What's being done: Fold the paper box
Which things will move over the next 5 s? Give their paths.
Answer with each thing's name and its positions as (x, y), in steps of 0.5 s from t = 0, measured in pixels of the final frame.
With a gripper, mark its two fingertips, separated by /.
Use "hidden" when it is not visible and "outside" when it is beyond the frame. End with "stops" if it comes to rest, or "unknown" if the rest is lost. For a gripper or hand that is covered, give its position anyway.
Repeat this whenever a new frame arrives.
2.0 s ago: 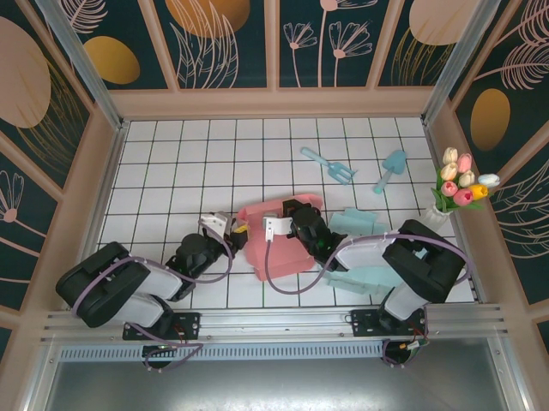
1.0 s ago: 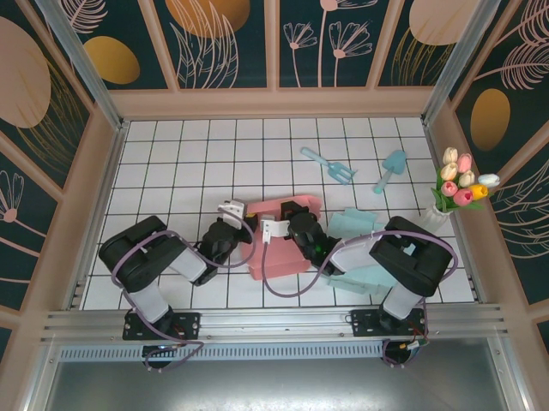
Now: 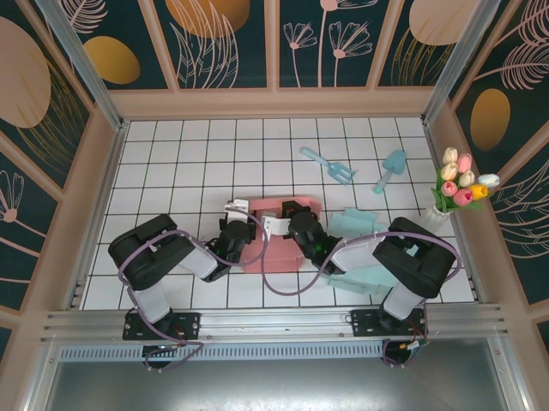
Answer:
pink paper box: (277, 234) (274, 231) (274, 230) (273, 229) (270, 230) (266, 234) (263, 236) stops
robot's left gripper: (239, 207)/(249, 208) (244, 206)/(247, 206) (235, 207)/(244, 207) (240, 206)/(242, 206) (238, 208)/(240, 208) (236, 210)/(238, 210) (236, 214)/(238, 215) (232, 217)/(234, 217) stops
robot's right gripper: (284, 202)/(284, 202) (284, 203)/(284, 203) (283, 202)/(283, 202) (281, 202)/(281, 202) (280, 204)/(282, 199) (292, 183)/(302, 176) (273, 198)/(282, 195) (270, 203)/(279, 201) (263, 207)/(272, 206) (284, 216)/(295, 214) (288, 219)/(298, 217)

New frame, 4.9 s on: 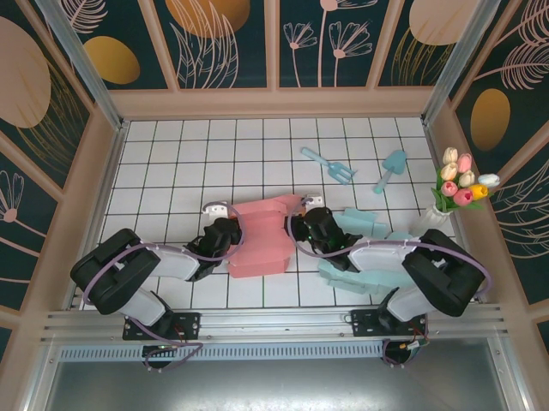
robot's right gripper: (289, 217)/(300, 216) (276, 220)/(286, 217) (267, 223)/(277, 220) (288, 220)/(300, 216) (312, 225)/(325, 220) (294, 235)/(304, 225) (282, 231)/(292, 221) (279, 214)/(288, 209) (276, 204)/(281, 201) (282, 195)/(286, 194) (275, 197)/(285, 193)

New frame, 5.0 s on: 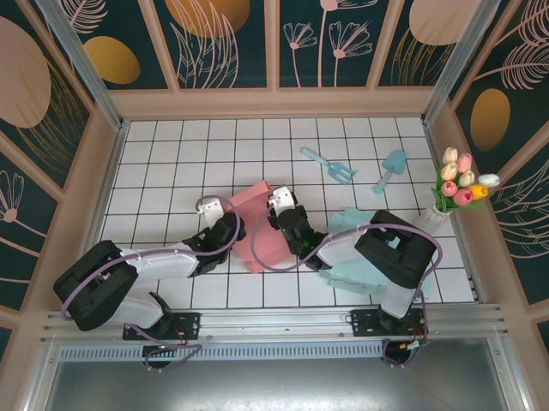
pink paper box: (262, 228) (260, 229) (260, 229) (262, 226) (263, 227) (263, 226) (265, 226) (241, 236) (242, 232) (244, 228) (244, 228)
robot's left gripper: (230, 216)/(232, 216) (227, 217)/(229, 217) (227, 218)/(229, 217) (231, 214)/(233, 214) (224, 213)/(226, 212) (227, 211)/(229, 210) (252, 191)/(254, 192) (250, 205)/(251, 206) (240, 202)/(241, 211) (244, 176)/(247, 187) (216, 182)/(241, 189)
robot's right gripper: (275, 197)/(285, 193) (274, 202)/(284, 197) (271, 198)/(280, 193) (279, 192)/(284, 191) (278, 205)/(290, 198) (308, 198)/(324, 193) (341, 209)/(357, 205) (344, 223)/(360, 217) (342, 226)/(357, 218) stops

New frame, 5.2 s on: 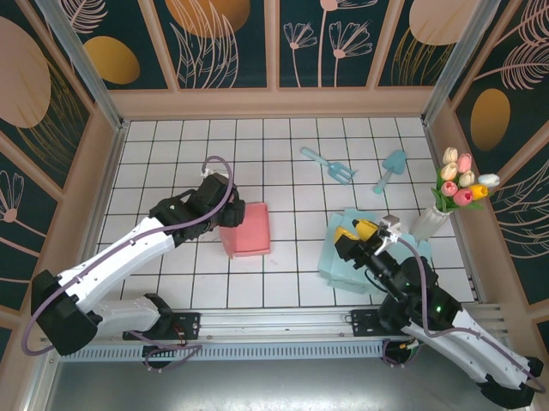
pink paper box: (244, 228) (252, 227) (264, 197) (263, 202) (262, 211) (261, 219) (259, 222) (261, 219) (270, 209) (286, 191) (282, 193)
robot's left gripper: (212, 204)/(237, 207) (227, 209)/(227, 209) (243, 178)/(243, 179) (247, 189)/(247, 190) (248, 205)/(248, 205) (249, 205)/(249, 206) (250, 206)/(250, 206) (250, 207)/(250, 208) (232, 174)/(242, 190) (205, 108)/(224, 110) (226, 154)/(240, 146)
robot's right gripper: (337, 228)/(353, 221) (334, 229)/(349, 222) (316, 220)/(337, 209) (295, 178)/(311, 150) (299, 190)/(300, 170) (296, 203)/(295, 185) (281, 211)/(278, 195) (276, 204)/(276, 204) (291, 191)/(291, 191) (314, 175)/(314, 175) (304, 180)/(304, 180)

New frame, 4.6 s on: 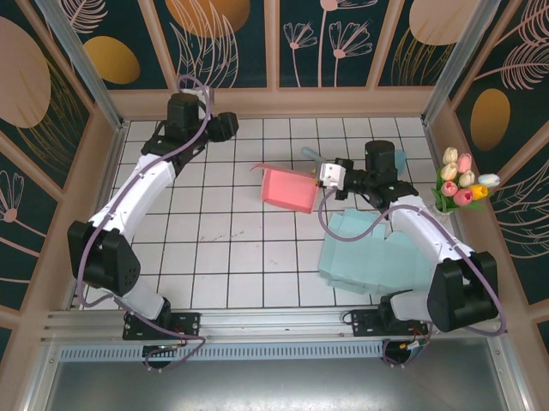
pink paper box: (288, 188) (279, 195) (272, 198) (268, 203) (266, 214) (268, 218) (268, 219) (267, 219) (267, 217) (270, 219) (276, 223)
robot's left gripper: (214, 120)/(232, 118) (231, 163)/(245, 154) (240, 180)/(255, 170) (243, 183)/(251, 176) (244, 198)/(252, 192) (247, 197)/(253, 192) (247, 198)/(253, 193) (247, 198)/(253, 192) (247, 195)/(253, 190) (247, 206)/(253, 201) (251, 206)/(258, 202)
robot's right gripper: (312, 176)/(312, 176) (301, 183)/(301, 183) (292, 183)/(292, 183) (287, 188)/(287, 188) (288, 207)/(288, 202) (291, 210)/(290, 205) (293, 210)/(292, 205) (293, 210)/(292, 205) (293, 214)/(292, 206) (296, 221)/(292, 208) (303, 217)/(298, 199)

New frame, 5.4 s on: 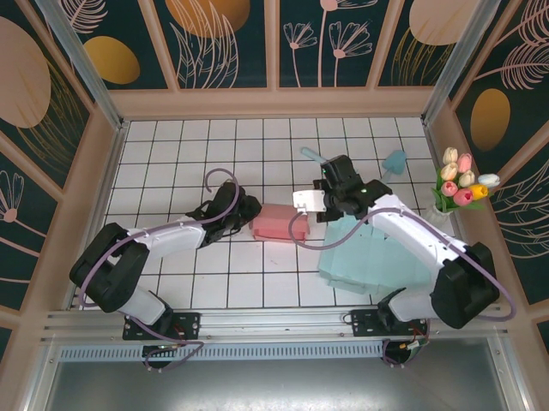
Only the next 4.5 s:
robot's left gripper: (251, 209)/(257, 205) (252, 211)/(258, 206) (246, 214)/(255, 209) (238, 232)/(252, 228) (234, 223)/(248, 219) (246, 218)/(258, 216) (251, 210)/(252, 210) (243, 204)/(253, 202) (242, 232)/(255, 229) (243, 232)/(257, 229)
robot's right gripper: (318, 211)/(316, 191) (297, 185)/(310, 177) (299, 219)/(313, 215) (296, 222)/(311, 219) (295, 221)/(309, 219) (291, 222)/(305, 219) (289, 219)/(302, 217) stops

